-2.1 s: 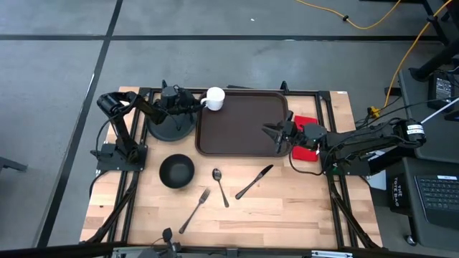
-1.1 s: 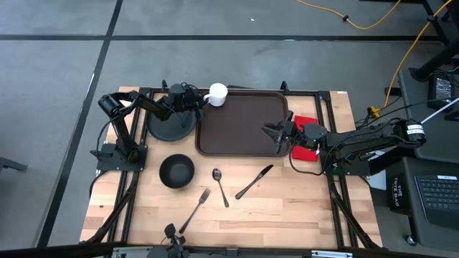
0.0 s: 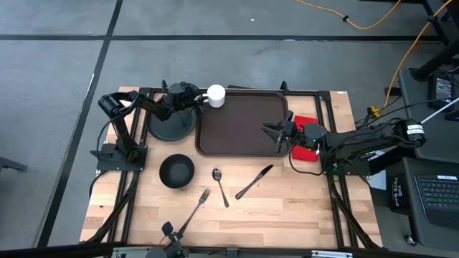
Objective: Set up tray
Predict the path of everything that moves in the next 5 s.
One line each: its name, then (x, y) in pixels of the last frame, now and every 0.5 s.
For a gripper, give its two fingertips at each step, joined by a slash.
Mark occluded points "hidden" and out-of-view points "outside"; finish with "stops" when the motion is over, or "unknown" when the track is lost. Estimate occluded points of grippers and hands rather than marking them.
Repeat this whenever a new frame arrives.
robot's left gripper: (205, 93)/(208, 97) (205, 97)/(208, 101) (205, 94)/(208, 98) (204, 96)/(207, 101) (205, 109)/(205, 110) (200, 124)/(200, 124) (191, 124)/(191, 124) (187, 126)/(189, 129) (183, 130)/(184, 135) (181, 134)/(182, 138) (181, 136)/(182, 140)

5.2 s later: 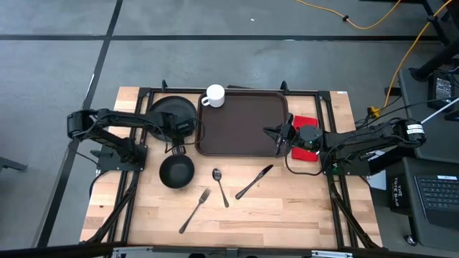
dark round plate: (171, 119) (171, 119) (173, 118) (175, 113) (176, 109) (182, 108) (203, 119) (223, 135) stops
robot's left gripper: (181, 138)/(182, 142) (180, 139)/(180, 142) (180, 140)/(180, 140) (181, 139)/(181, 139) (181, 131)/(181, 132) (183, 130)/(183, 130) (201, 144)/(201, 144) (215, 159)/(215, 159) stops

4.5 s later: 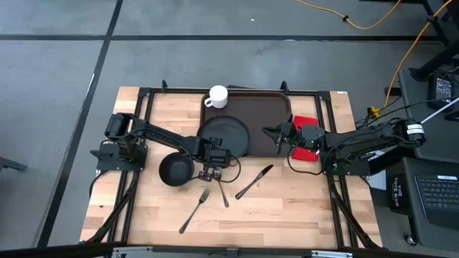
robot's left gripper: (217, 160)/(217, 160) (217, 159)/(217, 159) (218, 158)/(217, 160) (218, 155)/(218, 159) (218, 152)/(217, 157) (218, 150)/(217, 156) (208, 147)/(208, 154) (189, 153)/(191, 159) (186, 166)/(187, 173) (185, 177)/(187, 184) (183, 184)/(186, 190)

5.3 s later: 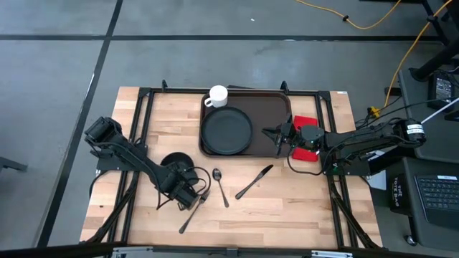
black bowl: (176, 169) (180, 168) (176, 161) (184, 143) (202, 126) (217, 117) (223, 119) stops
robot's left gripper: (183, 183)/(186, 189) (185, 185)/(185, 185) (179, 178)/(179, 178) (185, 161)/(185, 161) (203, 143)/(202, 143) (213, 135)/(213, 135) (218, 134)/(218, 134) (219, 134)/(219, 134) (219, 132)/(219, 134) (222, 132)/(221, 135) (219, 126)/(217, 131)

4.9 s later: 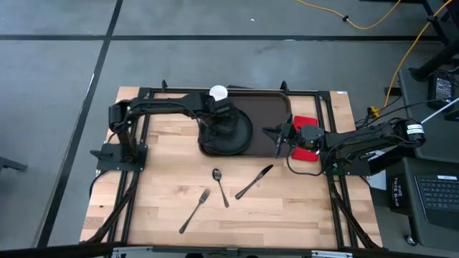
robot's left gripper: (221, 128)/(220, 133) (210, 124)/(210, 126) (198, 126)/(198, 126) stops
robot's right gripper: (262, 130)/(262, 129) (262, 132)/(263, 130) (260, 130)/(260, 130) (261, 140)/(261, 140) (283, 160)/(284, 159) (296, 171)/(297, 170) (291, 170)/(300, 162) (290, 164)/(301, 157) (290, 161)/(300, 155) (291, 157)/(301, 152) (294, 156)/(305, 151)

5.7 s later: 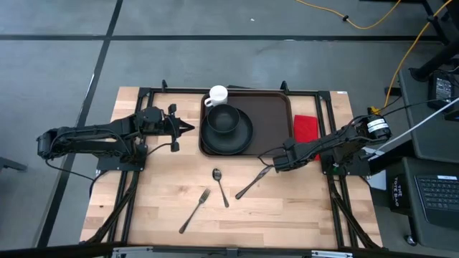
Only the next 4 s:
red napkin: (306, 138) (306, 139) (306, 141) (308, 143) (309, 146) (304, 145) (293, 142) (264, 140) (267, 124)
robot's right gripper: (295, 157)/(302, 153) (299, 157)/(299, 157) (301, 159)/(301, 159) (304, 154)/(304, 154) (302, 150)/(303, 149) (296, 151)/(296, 151) (287, 146)/(287, 146) (280, 135)/(281, 134) (281, 118)/(281, 117)

